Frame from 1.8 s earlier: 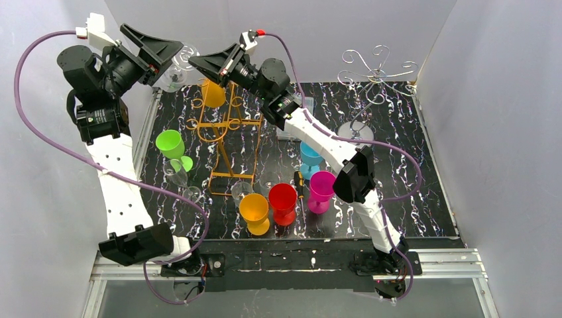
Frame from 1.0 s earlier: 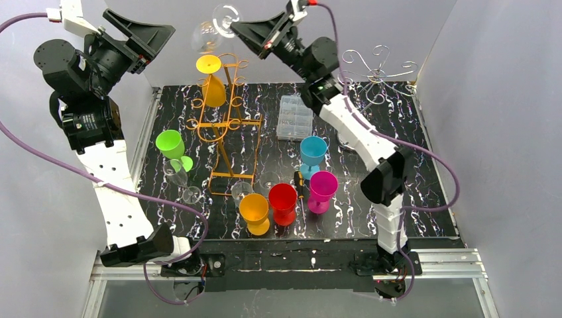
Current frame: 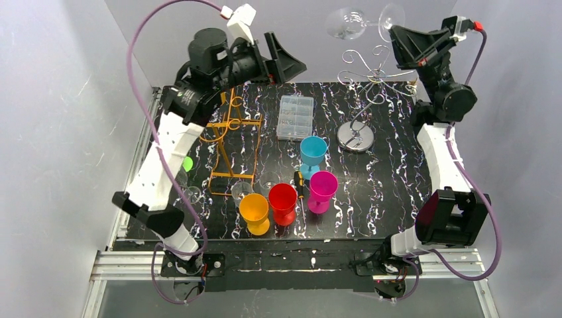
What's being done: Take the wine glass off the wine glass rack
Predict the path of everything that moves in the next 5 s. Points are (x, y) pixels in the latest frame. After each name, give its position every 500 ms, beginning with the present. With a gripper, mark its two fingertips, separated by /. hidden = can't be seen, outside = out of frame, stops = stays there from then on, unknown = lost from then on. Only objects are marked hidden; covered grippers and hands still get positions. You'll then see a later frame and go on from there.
clear wine glass: (359, 24) (366, 34) (359, 39) (352, 43) (345, 47) (343, 47) (341, 46) (340, 46) (339, 44) stops
robot's left gripper: (282, 64)/(303, 64) (304, 48)/(315, 50) (312, 41)/(315, 45) (307, 48)/(307, 52) (299, 46)/(298, 50) (302, 49)/(300, 52) (305, 48)/(303, 51) (303, 47)/(302, 50) (302, 47)/(300, 50) (305, 46)/(303, 48) (306, 42)/(304, 44)
robot's right gripper: (392, 26)/(392, 26) (400, 40)/(400, 40) (388, 49)/(388, 49) (381, 50)/(381, 50) (380, 47)/(380, 47) (377, 47)/(377, 47) (378, 45)/(378, 45) (377, 45)/(377, 45) (376, 44)/(376, 44) (380, 42)/(380, 42) (384, 40)/(384, 40)

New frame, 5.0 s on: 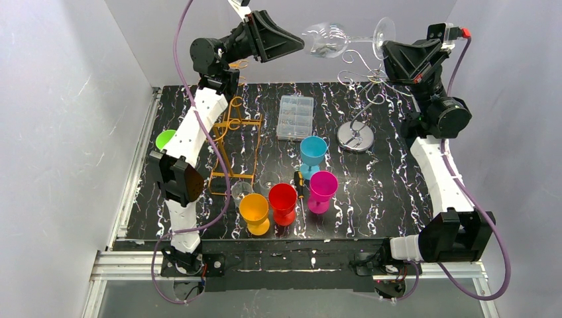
clear wine glass: (341, 40) (342, 39) (335, 44) (332, 52) (348, 56) (350, 78) (336, 89) (318, 86) (303, 84) (298, 81) (297, 74)
robot's left gripper: (306, 43)/(304, 44) (308, 42)/(307, 43) (299, 48)/(299, 50) (278, 57)/(285, 55) (270, 69)/(280, 64) (276, 90)/(287, 87) (280, 96)/(290, 88) (293, 94)/(294, 79) (300, 93)/(301, 81) (305, 96)/(305, 91) (305, 96)/(305, 96)
robot's right gripper: (384, 40)/(384, 40) (385, 38)/(385, 38) (372, 35)/(372, 35) (361, 44)/(361, 44) (363, 59)/(363, 58) (353, 83)/(353, 83) (332, 97)/(332, 97) (315, 103)/(315, 103) (302, 104)/(302, 104) stops

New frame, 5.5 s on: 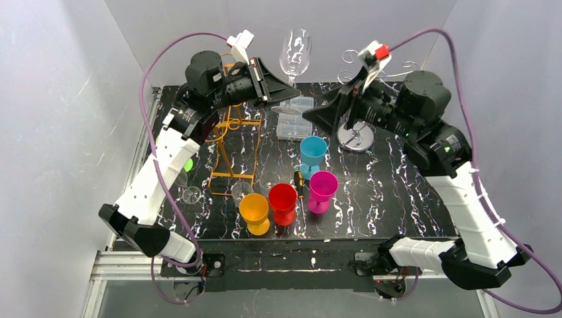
clear wine glass: (294, 63) (297, 76) (303, 90) (310, 97) (317, 103) (324, 109) (327, 110) (332, 112) (345, 125) (368, 154) (365, 162)
robot's left gripper: (298, 92)/(299, 91) (290, 113)/(291, 114) (288, 110)/(288, 111) (293, 118)/(293, 119) (300, 120)/(301, 121) (303, 116)/(303, 117) (306, 116)/(307, 117) (298, 94)/(312, 126) (287, 97)/(306, 129) (285, 95)/(308, 120) (266, 106)/(294, 120)
robot's right gripper: (303, 112)/(322, 95) (319, 71)/(344, 72) (356, 63)/(370, 74) (351, 83)/(361, 89) (348, 95)/(358, 101) (344, 105)/(353, 108) (341, 110)/(343, 111) (347, 111)/(349, 112) (370, 130)/(373, 131) (390, 157)/(392, 157) (380, 164)/(382, 165)

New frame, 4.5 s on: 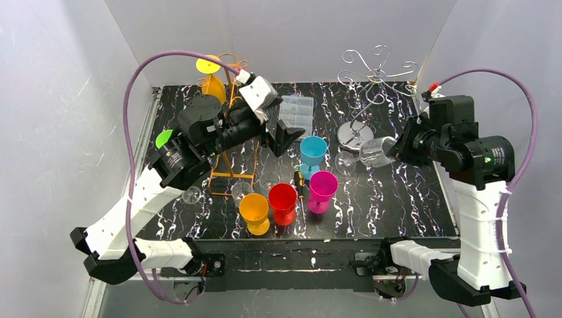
clear wine glass: (369, 156) (365, 163) (359, 169) (353, 173) stops
robot's left gripper: (283, 98)/(304, 126) (275, 109)/(301, 125) (249, 100)/(279, 112) (246, 102)/(277, 114) (246, 104)/(276, 115) (243, 104)/(274, 115) (214, 70)/(250, 76) (176, 62)/(200, 52) (189, 64)/(196, 56) (194, 66)/(199, 60) (201, 67)/(203, 64)
robot's right gripper: (389, 153)/(391, 154) (383, 165)/(385, 165) (370, 164)/(372, 164) (364, 168)/(366, 168) (361, 170)/(367, 170) (355, 159)/(370, 161) (355, 139)/(379, 142) (332, 127)/(360, 130) (328, 124)/(356, 127) stops

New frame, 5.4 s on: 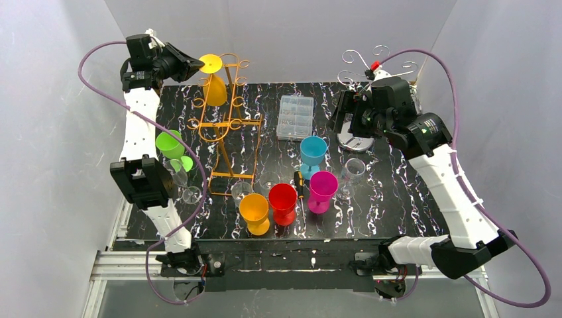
yellow-orange plastic wine glass: (213, 82) (213, 82) (206, 86) (208, 81) (206, 79) (203, 77) (201, 76) (200, 76) (194, 78) (180, 56) (187, 34)
robot's left gripper: (202, 65)/(202, 64) (203, 64)/(203, 63) (199, 62)/(200, 60) (201, 62)/(201, 62) (192, 57)/(192, 57) (191, 56)/(191, 56) (191, 55)/(191, 55) (191, 58)/(191, 58) (189, 60)/(189, 60) (182, 56)/(182, 56) (166, 30)/(166, 30)
robot's right gripper: (328, 123)/(355, 127) (328, 125)/(355, 128) (328, 125)/(355, 129) (328, 125)/(355, 129) (328, 125)/(355, 129) (327, 125)/(354, 129) (328, 125)/(354, 129) (328, 126)/(354, 130) (329, 126)/(355, 130) (329, 126)/(355, 130) (325, 112)/(351, 116)

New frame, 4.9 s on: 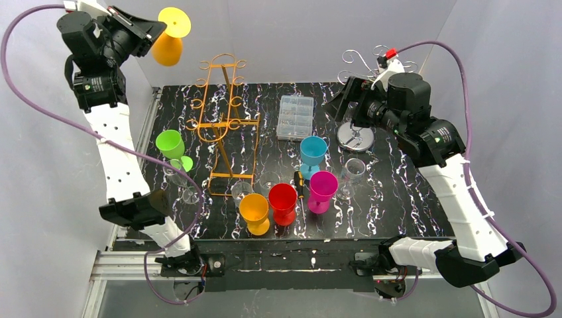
yellow-orange plastic wine glass: (170, 38) (232, 25) (276, 29) (306, 28) (316, 25) (321, 25) (325, 25) (330, 24) (343, 36) (356, 50) (370, 64)
robot's left gripper: (163, 23)/(163, 23) (218, 9)/(218, 9) (254, 7)/(254, 7) (275, 3)/(275, 3) outside outside outside outside (296, 29)/(287, 8) (287, 50)/(283, 28) (266, 73)/(276, 60)
robot's right gripper: (324, 106)/(349, 110) (314, 84)/(337, 88) (331, 45)/(345, 47) (344, 42)/(343, 44) (351, 41)/(345, 41) (350, 42)/(343, 43) (352, 37)/(343, 38) (354, 35)/(353, 35) (356, 35)/(356, 35) (364, 41)/(364, 41) (393, 83)/(393, 83)

